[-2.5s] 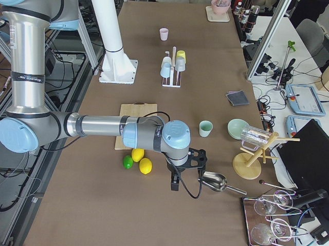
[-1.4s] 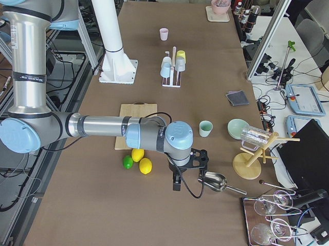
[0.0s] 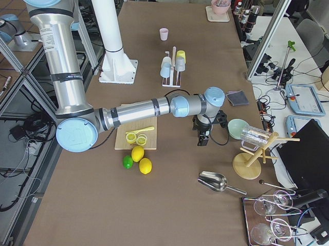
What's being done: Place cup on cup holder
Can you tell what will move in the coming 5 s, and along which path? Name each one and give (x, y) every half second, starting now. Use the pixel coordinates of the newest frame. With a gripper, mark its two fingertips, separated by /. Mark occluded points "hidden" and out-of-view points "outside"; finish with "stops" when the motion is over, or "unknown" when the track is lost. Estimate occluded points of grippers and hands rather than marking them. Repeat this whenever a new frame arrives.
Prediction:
robot's left gripper: outside outside/(183, 1) outside/(183, 3) (190, 3)/(182, 9) (186, 13)/(177, 17) (183, 17)/(174, 20) (177, 20)/(168, 23) (173, 23)/(164, 26) (170, 29)/(161, 31) (170, 32)/(161, 34) (168, 34)/(159, 36)
robot's right gripper: (194, 130)/(199, 145) (196, 117)/(202, 129) (199, 108)/(205, 119) (201, 107)/(209, 117) (201, 110)/(211, 119) (201, 111)/(211, 120) (201, 113)/(212, 121) (200, 115)/(213, 122) (199, 118)/(212, 123) (200, 119)/(213, 123) (200, 121)/(214, 125)

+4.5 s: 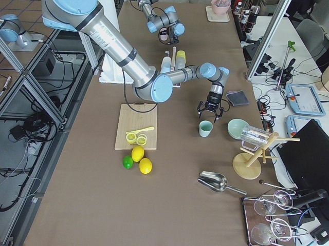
mint green cup: (206, 129) (206, 129) (206, 129) (206, 129) (206, 129) (206, 129) (206, 129) (205, 129) (206, 126) (212, 118) (218, 110)
robot's right gripper: (200, 119)/(213, 123) (200, 121)/(214, 125) (199, 124)/(212, 128) (199, 125)/(213, 129) (199, 126)/(212, 130) (198, 126)/(212, 130) (197, 126)/(211, 130) (197, 126)/(210, 130) (199, 127)/(209, 130) (206, 119)/(217, 121) (212, 106)/(223, 109)

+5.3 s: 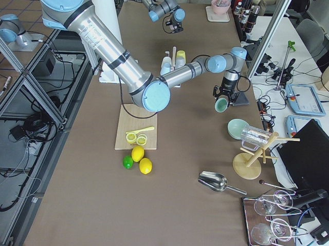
mint green cup: (222, 104) hidden hidden hidden (226, 77) (211, 66) (200, 59) (194, 56) (187, 54) (184, 56) (183, 58)
pink cup: hidden hidden hidden (190, 9) (193, 13) (195, 12) (192, 14) (183, 19) (174, 25) (168, 35) (165, 41)
robot's left gripper: (174, 24)/(168, 26) (182, 15)/(175, 18) (188, 7)/(181, 11) (192, 9)/(185, 14) (196, 15)/(189, 20) (199, 17)/(192, 22) (199, 16)/(191, 20) (189, 21)/(180, 25) (180, 28)/(171, 31) (172, 38)/(163, 40) (169, 47)/(160, 48)
robot's right gripper: (217, 103)/(227, 107) (220, 100)/(230, 105) (220, 98)/(229, 104) (221, 89)/(230, 96) (219, 76)/(226, 83) (205, 62)/(213, 68) (195, 57)/(204, 59) (188, 54)/(198, 56) (182, 55)/(191, 57) (179, 57)/(188, 59) (177, 58)/(186, 61)

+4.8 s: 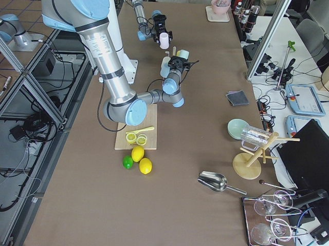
mint green cup: (183, 57) (182, 59) (181, 62) (181, 67) (180, 71) stops
pink cup: (164, 40) (166, 43) (168, 45) (167, 45) (167, 46) (167, 52) (167, 56) stops
robot's left gripper: (169, 44)/(161, 46) (170, 48)/(161, 49) (173, 49)/(164, 51) (172, 49)/(164, 51) (172, 49)/(163, 51) (172, 50)/(163, 51) (174, 48)/(162, 51) (175, 47)/(163, 50) (181, 43)/(170, 47) (189, 39)/(179, 44) (197, 34)/(188, 40)
robot's right gripper: (178, 58)/(187, 60) (176, 60)/(185, 62) (176, 61)/(185, 64) (175, 62)/(186, 65) (175, 63)/(188, 67) (181, 75)/(194, 79) (189, 89)/(201, 96) (193, 102)/(202, 113) (206, 119)/(211, 133) (214, 141)/(216, 157) (212, 157)/(212, 174)

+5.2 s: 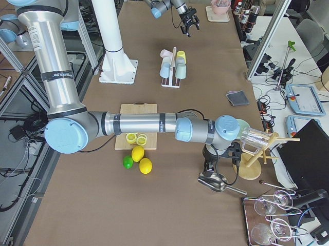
robot's left gripper: (198, 32)/(190, 38) (198, 24)/(191, 32) (194, 15)/(190, 22) (190, 2)/(188, 9) outside outside/(178, 1) outside/(177, 3) stops
robot's right gripper: (206, 156)/(205, 173) (190, 158)/(188, 176) (182, 165)/(180, 184) (181, 168)/(179, 187) (181, 168)/(179, 187) (180, 168)/(179, 187) (180, 168)/(178, 187) (181, 167)/(179, 186) (182, 166)/(181, 185) (185, 165)/(186, 185) (188, 159)/(188, 178)

